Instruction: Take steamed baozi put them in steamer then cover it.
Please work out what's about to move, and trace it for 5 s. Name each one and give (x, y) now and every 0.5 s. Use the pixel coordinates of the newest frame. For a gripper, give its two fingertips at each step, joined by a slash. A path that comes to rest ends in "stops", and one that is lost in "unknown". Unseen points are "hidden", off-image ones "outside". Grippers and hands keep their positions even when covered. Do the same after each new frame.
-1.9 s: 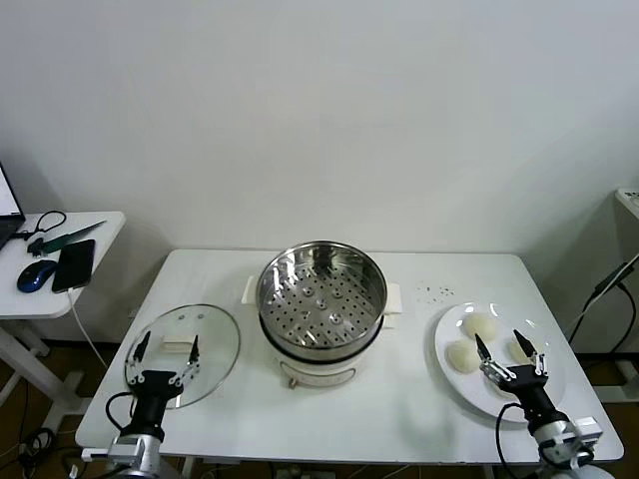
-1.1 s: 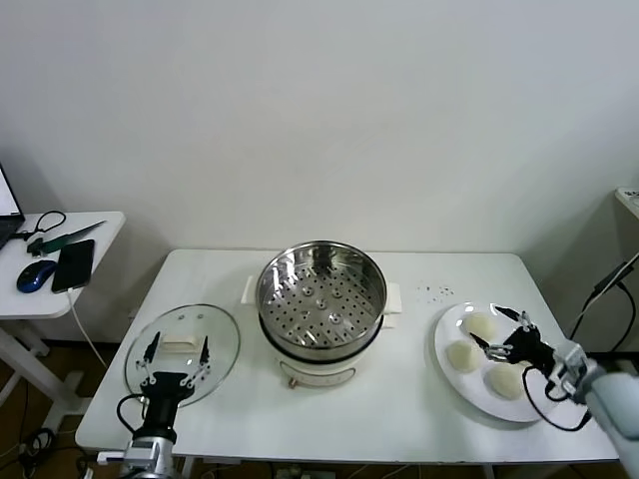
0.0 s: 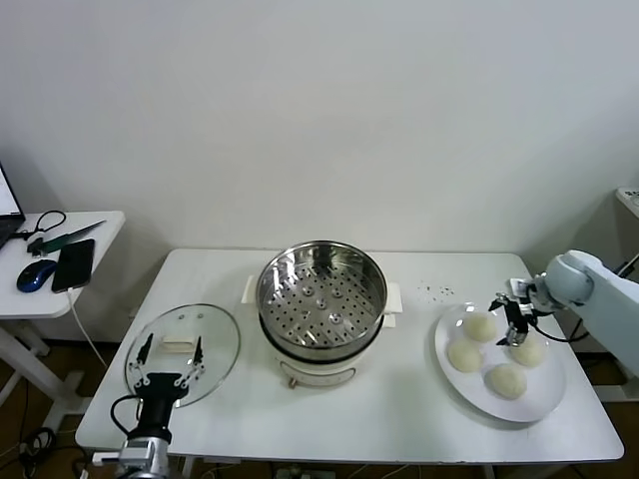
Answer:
white baozi: (480, 326) (480, 326) (477, 317) (473, 307) (447, 266) (382, 234) (326, 254) (314, 277) stops
robot's right gripper: (490, 313)/(497, 346) (482, 312)/(491, 344) (481, 314)/(489, 339) (475, 300)/(484, 324) (430, 240)/(448, 261) (353, 221)/(379, 234) (305, 259)/(332, 263) (304, 273)/(331, 275) (300, 270)/(336, 275) (324, 238)/(358, 255) (406, 246)/(423, 281)

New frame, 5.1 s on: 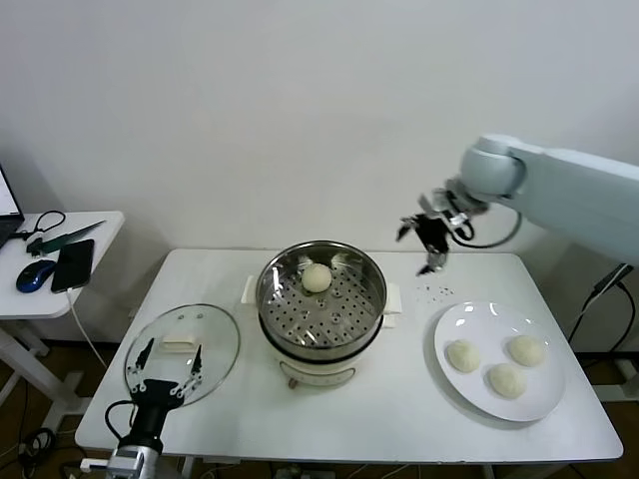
white baozi: (463, 355) (463, 355) (463, 355) (463, 355) (464, 352) (455, 292) (383, 241) (312, 255) (294, 294) (287, 305) (288, 305)
robot's left gripper: (153, 339)/(199, 346) (150, 345)/(196, 351) (146, 350)/(193, 356) (148, 352)/(194, 357) (150, 352)/(196, 358) (156, 353)/(202, 359) (169, 353)/(214, 360) stops
robot's right gripper: (421, 259)/(435, 294) (459, 310)/(469, 345) (468, 337)/(477, 372) (463, 341)/(472, 375) (466, 337)/(473, 366) (444, 262)/(449, 290) (369, 225)/(372, 254) (307, 255)/(312, 284) (293, 288)/(298, 316) (290, 290)/(296, 323) (319, 268)/(328, 302)

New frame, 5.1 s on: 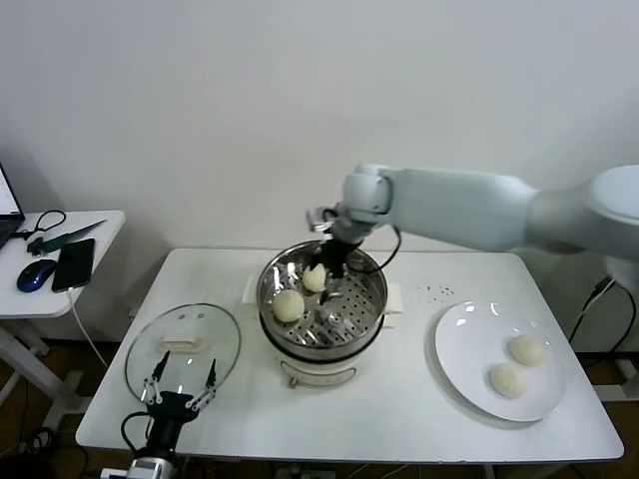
white baozi: (506, 380) (506, 380) (506, 380) (507, 380) (510, 379) (508, 373) (488, 341) (421, 283) (356, 278) (331, 313) (321, 330)
robot's left gripper: (169, 352)/(214, 359) (167, 353)/(212, 360) (166, 357)/(211, 364) (166, 359)/(211, 366) (166, 361)/(211, 368) (166, 361)/(211, 368) (168, 362)/(213, 369) (170, 362)/(215, 369) (165, 363)/(210, 368) stops
robot's right gripper: (328, 264)/(337, 298) (412, 277)/(424, 315) (473, 332)/(486, 371) (507, 361)/(520, 399) (506, 362)/(518, 400) (505, 364)/(516, 396) (474, 310)/(493, 338) (400, 247)/(430, 265) (331, 284)/(365, 290) (311, 323)/(345, 324) (303, 328)/(344, 328)

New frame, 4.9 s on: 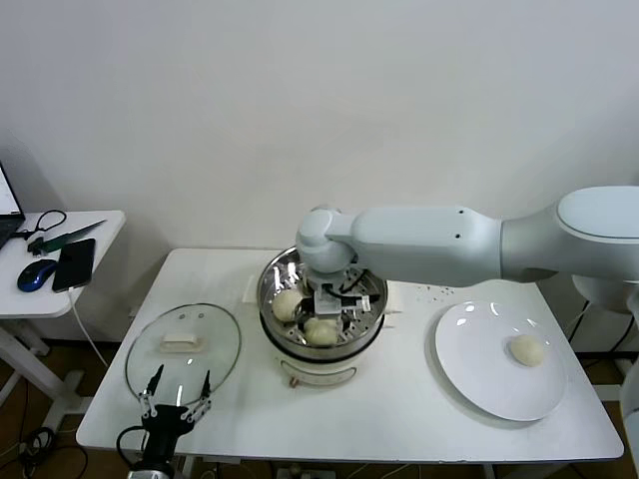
white baozi: (526, 349) (526, 349) (526, 349) (526, 349) (526, 349) (527, 348) (528, 345) (489, 320) (423, 278) (366, 252) (348, 282)
robot's right gripper: (304, 329)/(344, 330) (317, 287)/(357, 297) (396, 246)/(418, 278) (478, 294)/(489, 330) (520, 327)/(529, 362) (525, 334)/(535, 368) (526, 335)/(534, 365) (511, 309)/(518, 337) (432, 239)/(436, 266) (360, 241)/(366, 269) (349, 274)/(357, 301)

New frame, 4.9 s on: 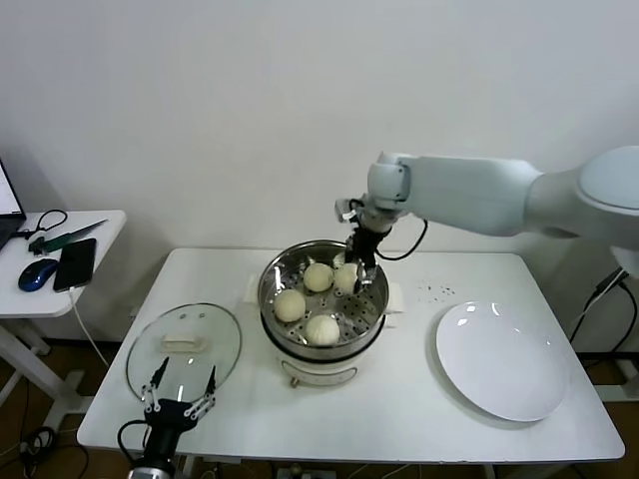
white baozi: (348, 278) (346, 295) stops
robot's left gripper: (169, 358)/(214, 366) (170, 358)/(215, 366) (169, 359)/(214, 367) (166, 356)/(211, 364) (158, 354)/(203, 362) (145, 339)/(190, 351) (158, 325)/(183, 350) (178, 327)/(183, 354) (185, 318)/(186, 344) (184, 308)/(184, 332) (186, 316)/(187, 326)
robot's right gripper: (350, 268)/(358, 295) (346, 283)/(355, 310) (345, 275)/(356, 306) (346, 244)/(352, 280) (366, 222)/(354, 257) (412, 219)/(387, 246) (462, 257)/(430, 273) (476, 288)/(443, 301) (483, 300)/(450, 313) (482, 308)/(449, 321) (482, 311)/(449, 324)

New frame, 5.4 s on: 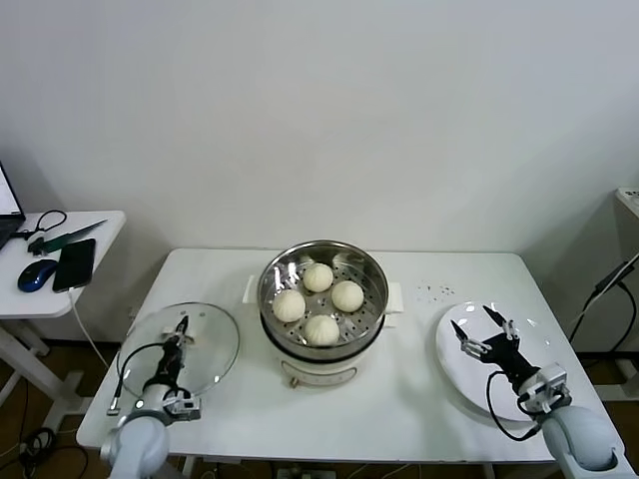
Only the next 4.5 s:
glass lid with white handle: (179, 352) (154, 336) (154, 305) (230, 286) (285, 286) (328, 287) (325, 292) stops
robot's left gripper: (185, 316)/(186, 319) (160, 299)/(161, 301) (155, 265)/(157, 268) (230, 244)/(231, 248) (300, 238)/(301, 241) (330, 245)/(331, 248) (325, 249)/(325, 252) (325, 251)/(326, 254) stops
robot's right gripper: (483, 311)/(450, 324) (487, 308)/(454, 321) (487, 304)/(455, 318) (487, 305)/(454, 319) (494, 309)/(461, 322) (500, 313)/(467, 325) (501, 314)/(468, 326) stops

